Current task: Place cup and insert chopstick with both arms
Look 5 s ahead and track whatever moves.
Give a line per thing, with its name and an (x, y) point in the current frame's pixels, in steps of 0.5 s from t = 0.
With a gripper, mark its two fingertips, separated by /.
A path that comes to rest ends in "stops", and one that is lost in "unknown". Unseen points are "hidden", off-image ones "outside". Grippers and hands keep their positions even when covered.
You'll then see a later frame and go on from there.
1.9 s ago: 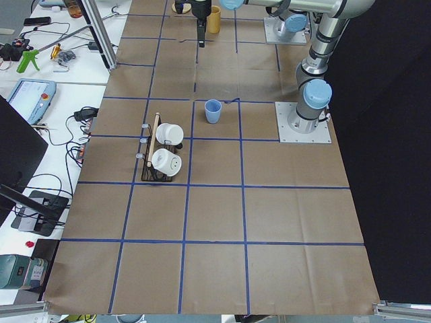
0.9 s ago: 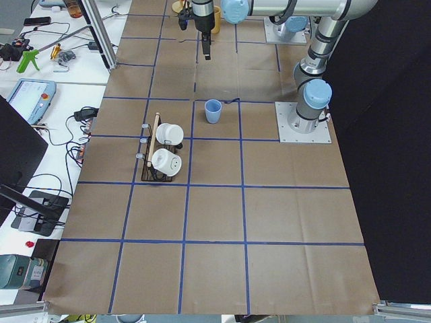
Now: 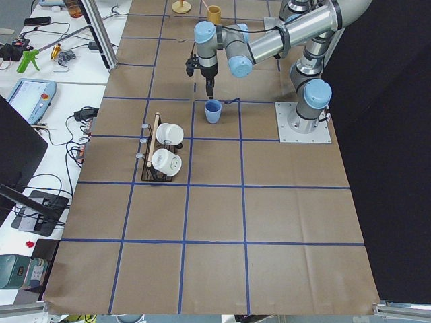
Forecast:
light blue cup: (213, 112) (213, 112) (212, 110) (210, 106) (205, 93) (200, 78) (196, 65) (198, 61) stops
right gripper: (210, 98)/(210, 95) (212, 104)/(212, 100) (212, 107)/(212, 103) (209, 101)/(209, 98) (204, 88)/(204, 85) (199, 72)/(199, 70) (196, 59)/(196, 57) (198, 55)/(198, 53) (199, 51)/(199, 49) (199, 46)/(199, 43) (199, 42)/(199, 39)

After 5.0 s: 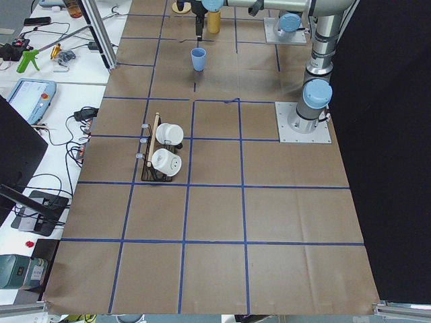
right gripper: (199, 41)/(199, 38) (199, 47)/(199, 44) (199, 51)/(199, 48) (201, 51)/(201, 47) stops
left gripper: outside outside outside outside (176, 30)/(177, 28) (176, 33)/(178, 30) (177, 38)/(179, 34) (178, 33)/(180, 29) (180, 25)/(181, 22) (180, 21)/(182, 18) (180, 22)/(181, 18)

